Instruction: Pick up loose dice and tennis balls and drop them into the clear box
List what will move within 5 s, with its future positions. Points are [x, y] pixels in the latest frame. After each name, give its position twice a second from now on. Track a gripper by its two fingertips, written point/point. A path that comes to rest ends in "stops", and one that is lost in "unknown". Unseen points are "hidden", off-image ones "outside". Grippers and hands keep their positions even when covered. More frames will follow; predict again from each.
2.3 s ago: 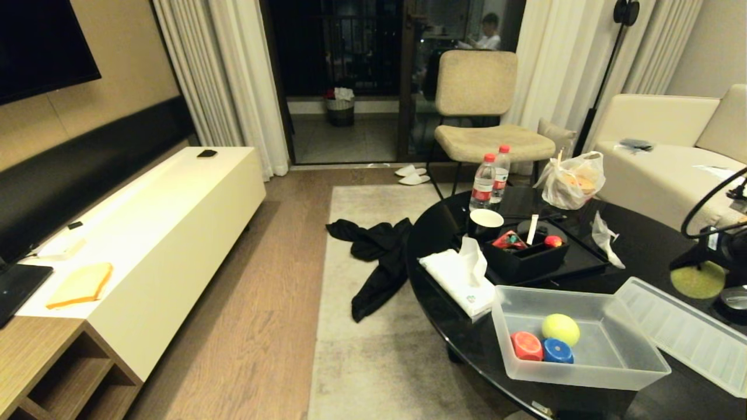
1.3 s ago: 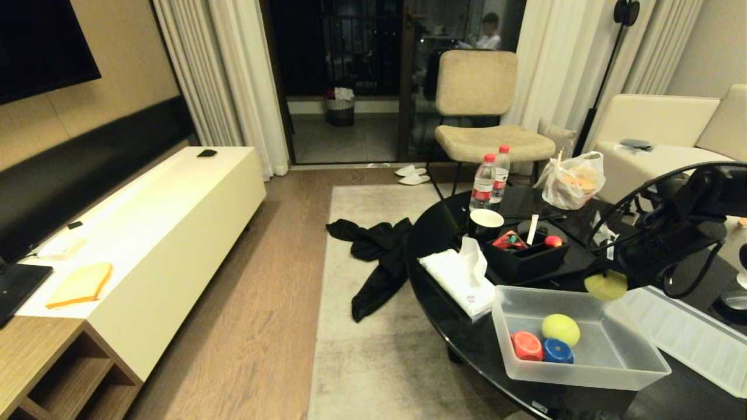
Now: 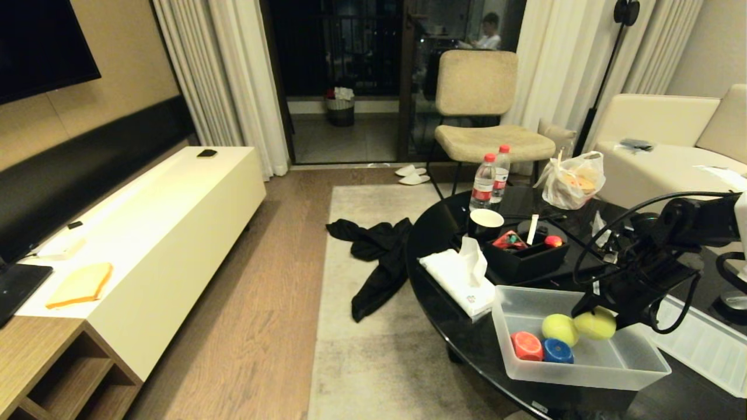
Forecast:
yellow tennis ball: [595, 322] [593, 334] [595, 341] [594, 346] [593, 350] stops
yellow tennis ball: [560, 330] [553, 328] [552, 328] [551, 328] [551, 328] [551, 328] [551, 328] [550, 327] [546, 324] stops
robot's right gripper: [577, 302]/[605, 315] [575, 312]/[602, 325] [577, 317]/[605, 330] [575, 324]/[602, 337] [574, 327]/[602, 340] [574, 329]/[602, 342] [575, 330]/[602, 343] [573, 333]/[603, 346] [567, 325]/[611, 345] [574, 309]/[625, 333] [599, 301]/[635, 317]

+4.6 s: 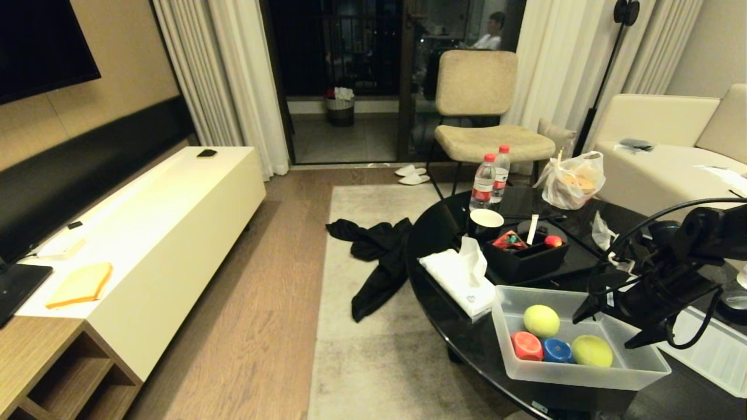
robot's right gripper: [577, 307]/[630, 332] [605, 300]/[635, 314] [630, 289]/[631, 290] [604, 270]/[605, 270] [632, 286]/[633, 286] outside outside outside outside outside outside

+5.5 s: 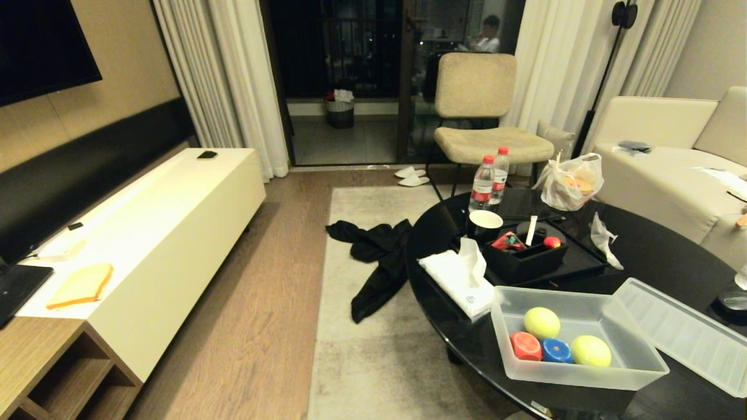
yellow tennis ball: [592, 352] [592, 352] [592, 352] [591, 351] [589, 348] [587, 346] [573, 322] [550, 289] [532, 264] [522, 249] [519, 245]
yellow tennis ball: [542, 323] [542, 323] [542, 323] [541, 322] [540, 320] [539, 317] [529, 298] [512, 270] [500, 248] [492, 235] [490, 231]

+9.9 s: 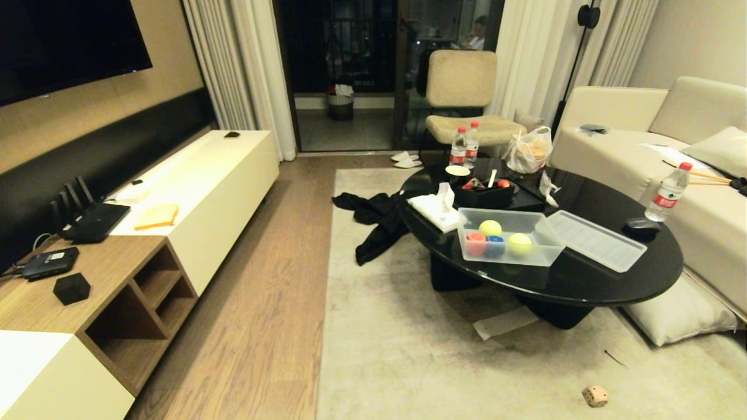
yellow die: hidden hidden hidden hidden hidden hidden [51, 299] [115, 240] [134, 204] [27, 253] hidden
robot's left gripper: outside outside outside outside outside outside [38, 300]/[75, 282] [123, 222]/[155, 211] [154, 185]/[188, 176] [61, 224]/[103, 215] outside

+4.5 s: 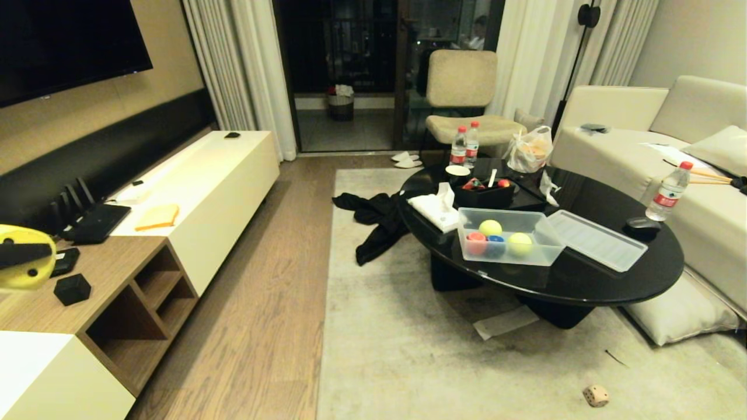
robot's left gripper: [52, 234]/[96, 225] outside outside outside outside outside outside stops

